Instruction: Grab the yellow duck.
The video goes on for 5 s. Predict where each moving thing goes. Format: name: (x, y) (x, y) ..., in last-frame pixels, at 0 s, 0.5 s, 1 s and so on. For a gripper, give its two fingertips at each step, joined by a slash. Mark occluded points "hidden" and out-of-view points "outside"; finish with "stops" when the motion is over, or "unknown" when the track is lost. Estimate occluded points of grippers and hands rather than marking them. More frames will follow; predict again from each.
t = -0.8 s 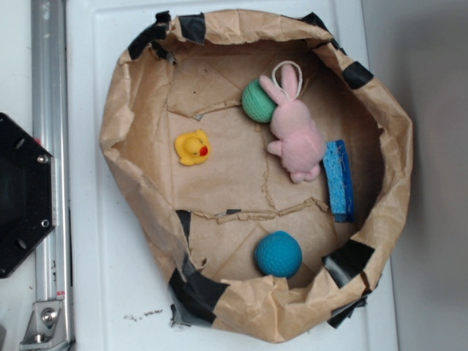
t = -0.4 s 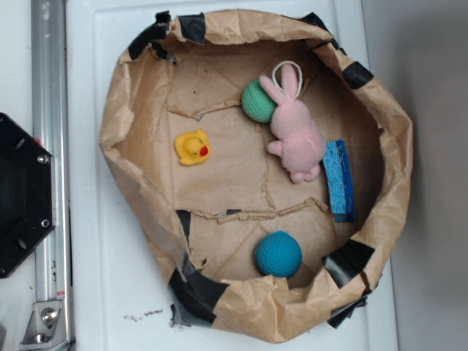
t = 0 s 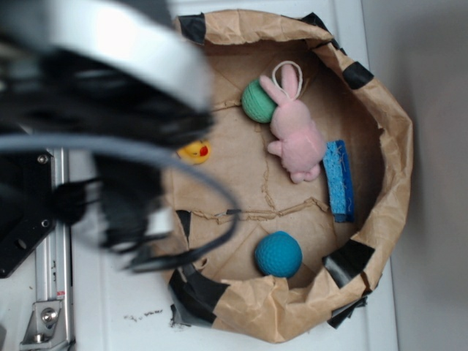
yellow rubber duck: (192, 148) hidden hidden hidden hidden (192, 148) (204, 154) (234, 171) (264, 188) (264, 200) (264, 200)
black robot gripper: (121, 110)/(179, 110) (191, 116)/(240, 122) (190, 126)/(235, 135) (188, 123)/(233, 133) (186, 119)/(230, 130) (184, 114)/(228, 125) (181, 114)/(225, 122) (178, 133)/(221, 139) (174, 152)/(216, 155) (178, 157)/(222, 159) (181, 161)/(226, 161)

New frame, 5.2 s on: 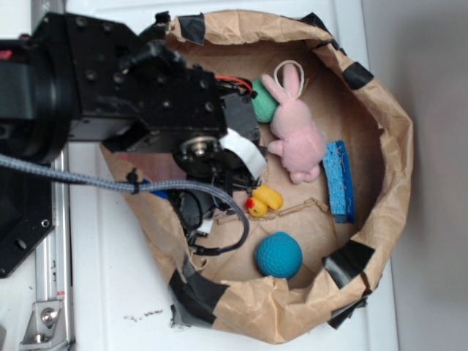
yellow rubber duck: (264, 200) (264, 200) (265, 200) (269, 195) (272, 186) hidden hidden hidden hidden hidden hidden
pink plush bunny: (295, 128) (295, 128) (297, 129) (300, 132) (301, 136) (306, 134) (311, 133) (317, 133) (324, 133) stops
green ball: (263, 101) (263, 101) (264, 101) (265, 102) (265, 104) (271, 102) (277, 100) (283, 99) (287, 99) hidden hidden
blue sponge: (339, 181) (339, 181) (340, 182) (341, 184) (341, 185) (343, 186) (345, 186) (347, 187) (350, 187) stops
black robot gripper: (183, 162)/(228, 162) (199, 161)/(245, 165) (216, 161)/(260, 170) (226, 160)/(268, 173) (230, 155)/(272, 171) (234, 160)/(276, 174) (238, 164)/(280, 177) (245, 165)/(285, 178) (252, 162)/(291, 177) (251, 155)/(279, 166) (250, 150)/(272, 159)

